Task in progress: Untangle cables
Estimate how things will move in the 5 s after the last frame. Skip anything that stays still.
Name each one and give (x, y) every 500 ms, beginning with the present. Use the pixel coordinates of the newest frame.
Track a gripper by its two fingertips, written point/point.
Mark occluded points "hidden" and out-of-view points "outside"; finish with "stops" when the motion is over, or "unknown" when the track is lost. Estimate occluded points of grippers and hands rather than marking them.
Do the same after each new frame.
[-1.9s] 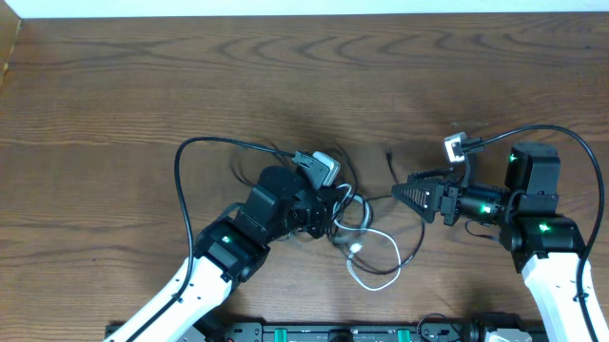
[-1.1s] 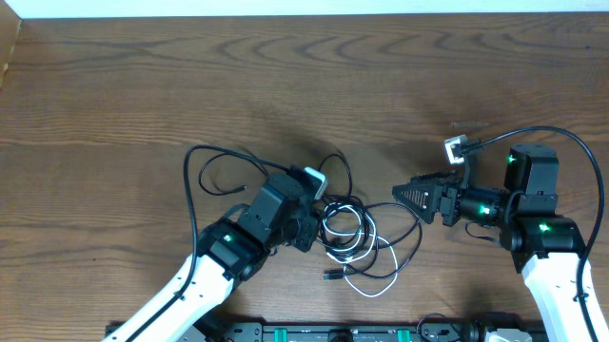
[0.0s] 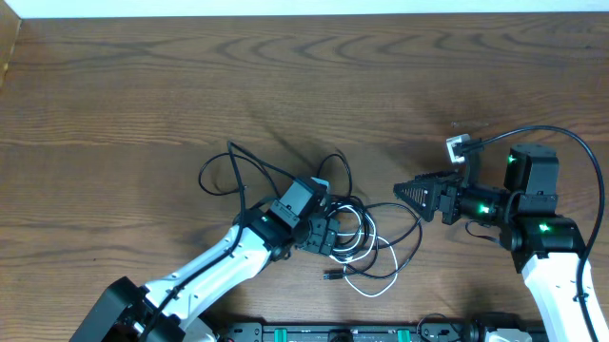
white cable: (357, 243) (357, 243) (356, 245) (355, 251) (350, 233) (349, 212) (345, 199) (334, 201) (313, 244) (302, 255) (301, 256)
long black cable: (312, 203) (312, 203) (312, 204) (316, 206) (336, 197) (345, 184) (341, 167) (337, 161) (323, 177) (303, 178) (299, 178)
short black cable: (367, 237) (367, 237) (367, 237) (367, 243) (365, 234) (364, 217) (360, 195) (350, 187) (324, 229) (305, 234) (303, 232)
robot's left gripper: (299, 220)/(335, 233) (299, 224)/(337, 231) (314, 224)/(323, 226) (325, 222)/(326, 222) (343, 188)/(344, 189) (342, 180)/(344, 181) (340, 165)/(342, 167) (330, 163)/(332, 164) (316, 171)/(323, 176) (299, 174)/(337, 198) (239, 191)/(283, 196)
robot's right gripper: (396, 187)/(414, 180) (396, 187)/(414, 180) (396, 189)/(414, 182) (393, 191)/(415, 184) (377, 204)/(396, 193) (378, 203)/(394, 194) (383, 200)/(400, 194) (390, 199)/(411, 197) (392, 200)/(413, 200) stops

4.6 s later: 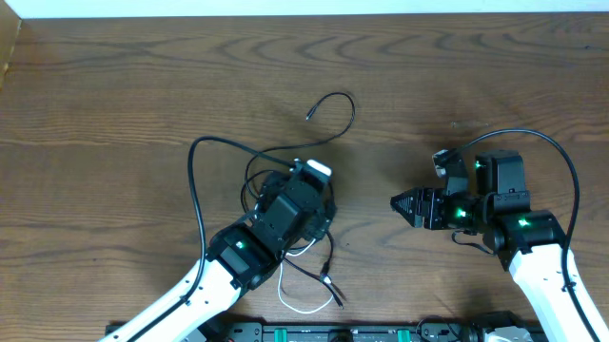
white cable: (301, 256) (301, 256) (301, 256) (301, 256) (301, 256) (300, 257) (307, 251) (328, 221) (345, 213) (354, 211) (360, 206)
long black cable: (299, 178) (299, 178) (299, 178) (299, 178) (299, 178) (302, 178) (320, 183) (357, 198) (388, 212) (393, 212) (396, 209)
short black cable: (302, 233) (303, 232) (304, 231) (304, 231) (304, 231) (305, 233) (314, 232) (333, 221) (348, 217) (354, 216) (358, 213)
robot's left gripper: (289, 178)/(328, 199) (232, 196)/(277, 197) (241, 216)/(284, 216) (230, 252)/(267, 231) (240, 253)/(274, 232) (261, 240)/(263, 239) (285, 225)/(287, 225) (317, 195)/(318, 196) (349, 189)/(351, 191) (352, 188)/(353, 190) (316, 178)/(323, 183)
robot's right gripper: (392, 201)/(413, 202) (392, 201)/(413, 202) (392, 201)/(414, 202) (391, 201)/(414, 202) (391, 201)/(414, 202) (391, 201)/(414, 202) (392, 199)/(413, 200) (383, 193)/(400, 189) (375, 201)/(387, 194) (378, 203)/(378, 203) (385, 199)/(385, 199)

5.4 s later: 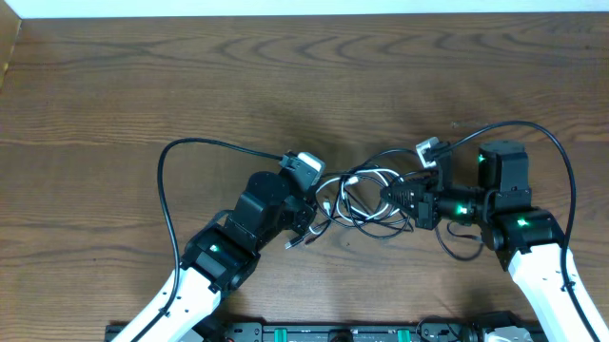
white cable: (360, 198) (354, 172) (354, 177) (352, 190) (349, 204) (344, 218) (341, 224) (343, 214) (325, 185) (342, 203) (345, 200)
long black cable: (394, 200) (380, 175) (380, 180) (374, 189) (369, 198) (367, 212) (365, 219) (366, 202) (344, 179) (368, 199) (371, 199)
short black cable: (358, 205) (350, 181) (349, 187) (347, 199) (345, 210) (343, 228) (341, 236) (349, 215) (328, 191) (343, 210) (338, 212)
robot's left gripper: (311, 177)/(318, 181) (303, 188)/(307, 190) (314, 180)/(316, 181) (304, 186)/(306, 187) (318, 187)/(319, 189) (322, 184)/(339, 207) (331, 190)/(342, 205) (335, 194)/(336, 196) (320, 177)/(321, 179) (341, 197)/(342, 199) (343, 196)/(344, 198)
robot's right gripper: (383, 192)/(383, 192) (377, 168)/(377, 168) (376, 172)/(376, 172) (376, 170)/(376, 170) (375, 194)/(375, 194) (370, 210)/(370, 210) (365, 216)/(365, 216) (365, 222)/(360, 189) (358, 196)/(371, 178) (360, 189)/(379, 178) (374, 196)/(405, 198)

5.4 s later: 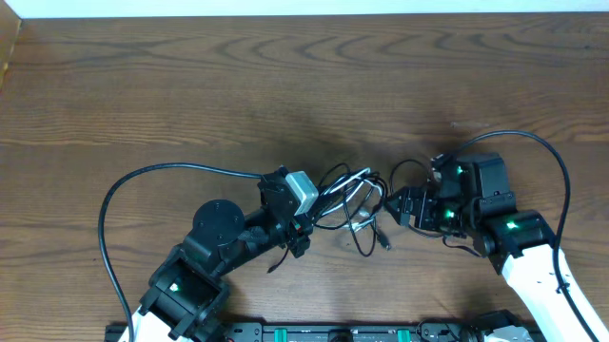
white cable: (348, 198) (339, 193) (333, 191) (337, 196) (341, 200) (342, 201) (336, 192) (334, 188) (331, 191) (318, 191) (320, 188)
long black cable: (374, 199) (367, 200) (362, 201) (366, 202) (368, 202) (369, 203) (368, 217) (370, 200) (378, 196) (370, 196) (366, 192)
short black cable: (335, 214) (328, 212) (322, 210) (327, 211) (330, 212) (331, 212) (324, 206) (326, 200) (321, 199) (306, 204) (307, 203)
robot's left gripper: (338, 189)/(339, 191) (329, 183)/(331, 184) (330, 180)/(332, 182) (340, 187)/(341, 189) (341, 189)/(343, 191) (342, 191)/(344, 193) (342, 191)/(344, 193) (308, 181)/(310, 182) (299, 181)/(301, 182) (298, 181)/(300, 181) (319, 174)/(321, 176)
robot's right gripper: (387, 202)/(421, 209) (424, 205)/(464, 223) (393, 198)/(428, 199) (380, 200)/(408, 191) (386, 198)/(416, 175) (374, 198)/(390, 162) (367, 187)/(367, 187) (407, 160)/(407, 160) (456, 156)/(456, 156) (450, 171)/(478, 163) (403, 190)/(432, 177)

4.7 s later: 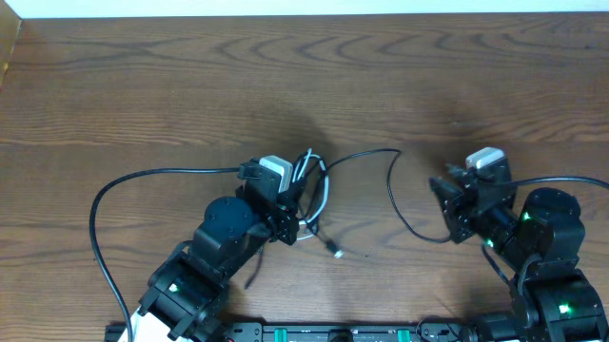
white cable: (310, 190) (326, 186) (339, 185) (349, 189) (351, 190) (355, 192) (355, 194) (356, 195) (350, 197) (343, 198) (324, 182)
long black cable: (362, 195) (368, 190) (375, 192) (379, 195) (380, 197) (383, 198) (388, 203) (393, 208) (397, 220) (395, 222) (386, 204)
short black cable: (297, 208) (314, 200) (326, 197) (335, 199) (337, 200) (342, 200) (354, 194) (366, 187) (384, 185) (388, 197) (370, 210)
robot's left gripper: (304, 178)/(306, 179) (324, 176)/(326, 177) (337, 171)/(339, 172) (355, 178)/(357, 180) (358, 183)/(359, 185) (366, 188)/(367, 189) (361, 187)/(362, 189) (340, 182)/(341, 183) (324, 187)/(325, 188) (316, 191)/(317, 191) (326, 179)/(328, 179)
robot's right gripper: (430, 180)/(446, 171) (393, 189)/(425, 181) (372, 176)/(393, 177) (353, 175)/(368, 179) (352, 169)/(364, 174) (359, 168)/(359, 168) (362, 171)/(362, 171) (405, 161)/(405, 161) (456, 153)/(456, 153) (492, 149)/(492, 149) (501, 145)/(489, 157)

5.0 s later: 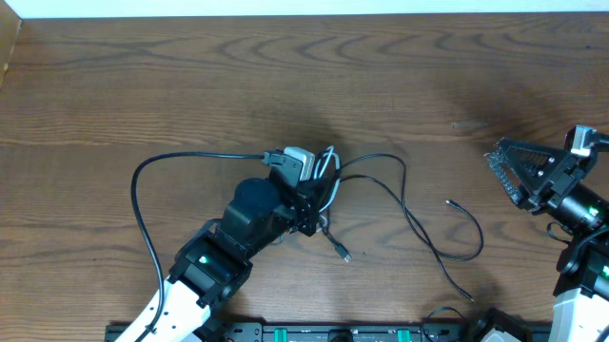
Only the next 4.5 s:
white cable: (324, 182) (343, 172) (350, 168) (350, 169) (349, 171) (349, 172) (348, 173) (339, 186) (334, 195) (335, 197)
long black cable: (386, 204) (392, 195) (394, 191) (394, 191) (394, 191) (394, 191) (393, 192) (387, 199) stops
short black cable: (370, 210) (377, 201) (380, 198) (380, 198) (380, 198) (380, 199) (379, 199) (374, 205) (378, 206) (393, 202)
robot's left gripper: (326, 179)/(328, 179) (351, 161)/(353, 163) (352, 160)/(353, 161) (352, 161)/(353, 163) (352, 161)/(353, 163) (351, 164)/(352, 165) (352, 165)/(353, 166) (344, 175)/(346, 176) (310, 177)/(312, 178) (307, 179)/(309, 179)
robot's right gripper: (501, 145)/(489, 157) (492, 158)/(480, 167) (429, 173)/(431, 187) (372, 201)/(393, 198) (365, 195)/(388, 195) (335, 218)/(353, 203) (337, 212)/(346, 207) (339, 210)/(339, 210) (383, 189)/(383, 189) (431, 176)/(431, 176)

